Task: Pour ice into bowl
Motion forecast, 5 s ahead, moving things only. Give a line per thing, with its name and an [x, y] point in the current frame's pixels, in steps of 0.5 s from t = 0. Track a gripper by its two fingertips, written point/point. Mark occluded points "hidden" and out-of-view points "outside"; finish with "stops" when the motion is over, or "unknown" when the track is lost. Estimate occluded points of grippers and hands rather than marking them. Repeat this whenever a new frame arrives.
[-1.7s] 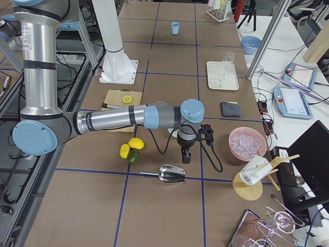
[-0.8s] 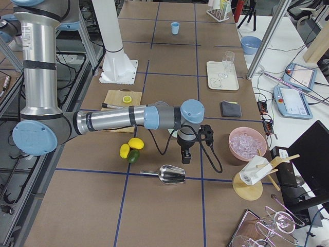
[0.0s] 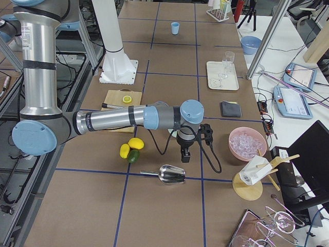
pale green bowl: [177, 129] [177, 129] [178, 129] [178, 128] [179, 128] [180, 123] [181, 105] [183, 86] [182, 75] [180, 71] [178, 67]
robot's left gripper: outside outside outside outside outside outside outside [185, 3]/[183, 5] [182, 3]/[180, 6] [181, 3]/[179, 7] [180, 4]/[178, 8]
robot's right gripper: [181, 142]/[183, 159] [180, 138]/[183, 154] [181, 133]/[183, 148] [182, 132]/[183, 145] [178, 132]/[179, 143] [180, 132]/[180, 132] [183, 105]/[183, 105] [181, 83]/[181, 84] [176, 76]/[176, 76] [175, 75]/[174, 75] [173, 73]/[173, 73]

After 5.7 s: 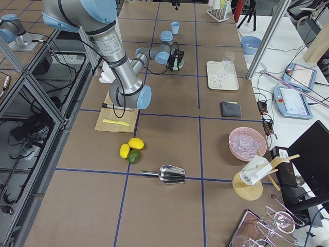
robot's left gripper: [179, 6]/[177, 10] [177, 7]/[175, 11] [174, 7]/[173, 11] [173, 9]/[172, 14] [170, 15]/[170, 20] [171, 16]/[171, 21] [170, 21]/[169, 25] [169, 24]/[169, 29] [170, 25]/[170, 31] [172, 24]/[172, 29] [174, 24]/[175, 29]
robot's right gripper: [172, 68]/[171, 69] [175, 60]/[172, 67] [181, 57]/[176, 67] [183, 60]/[178, 70] [184, 59]/[179, 70] [184, 59]/[179, 70] [183, 59]/[178, 70] [186, 58]/[181, 69] [188, 68]/[185, 79] [187, 77]/[185, 88] [187, 80]/[185, 91]

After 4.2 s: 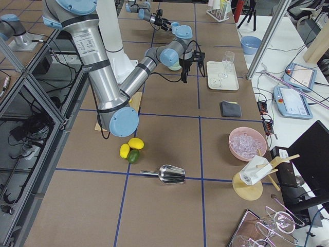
robot's left gripper: [171, 24]/[171, 30] [173, 24]/[173, 30] [175, 25]/[175, 30] [177, 24]/[177, 30] [178, 26]/[178, 31] [181, 26]/[180, 31] [185, 30]/[183, 35] [187, 33]/[184, 40] [186, 41]/[182, 49] [185, 46]/[181, 52] [184, 45]/[181, 49]
robot's right gripper: [188, 71]/[185, 82] [187, 79]/[185, 90] [187, 80]/[185, 91] [187, 80]/[185, 91] [187, 79]/[185, 90] [187, 79]/[185, 90] [187, 79]/[185, 90] [187, 80]/[185, 91] [187, 81]/[186, 92] stops

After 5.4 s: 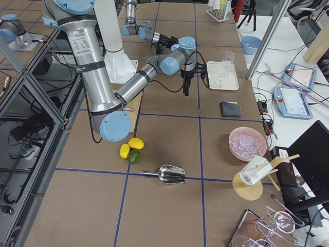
light blue cup: [176, 47] [175, 47] [175, 46] [175, 40] [174, 35] [174, 29] [175, 26] [175, 22] [176, 24] stops
robot's left gripper: [182, 44]/[179, 47] [180, 46]/[177, 49] [180, 42]/[177, 48] [180, 36]/[177, 44] [178, 35]/[176, 42] [176, 30]/[175, 36] [176, 27]/[176, 32] [177, 22]/[177, 26] [177, 24]/[177, 29] stops

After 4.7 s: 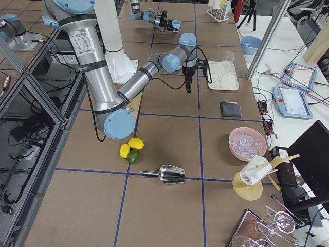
robot's left gripper: [177, 26]/[177, 30] [178, 26]/[177, 30] [177, 27]/[177, 31] [177, 27]/[177, 32] [177, 27]/[176, 33] [177, 25]/[176, 31] [175, 25]/[173, 31] [172, 26]/[169, 31] [168, 24]/[164, 29] [169, 17]/[164, 23] [180, 7]/[175, 14]
robot's right gripper: [190, 81]/[189, 92] [190, 81]/[188, 92] [190, 81]/[188, 92] [190, 81]/[188, 92] [190, 81]/[189, 92] [190, 81]/[189, 92] [190, 81]/[189, 92] [190, 80]/[189, 91] [190, 80]/[188, 91] [189, 78]/[187, 89] [183, 73]/[181, 83]

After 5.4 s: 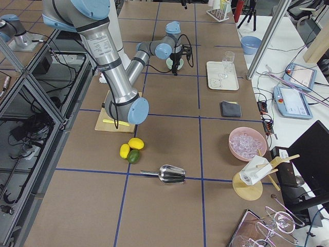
pale green bowl: [175, 64] [175, 64] [175, 64] [175, 65] [177, 70] [179, 75] [179, 90] [178, 109] [177, 125] stops
robot's left gripper: [189, 4]/[185, 9] [193, 0]/[192, 5] stops
robot's right gripper: [178, 66]/[176, 75] [178, 61]/[175, 70] [176, 64]/[173, 72] [172, 66]/[170, 73] [174, 67]/[174, 67] [178, 72]/[177, 73] [179, 101]/[179, 102] [178, 128]/[178, 129] [177, 132]/[177, 133] [177, 130]/[177, 131] [175, 128]/[176, 133]

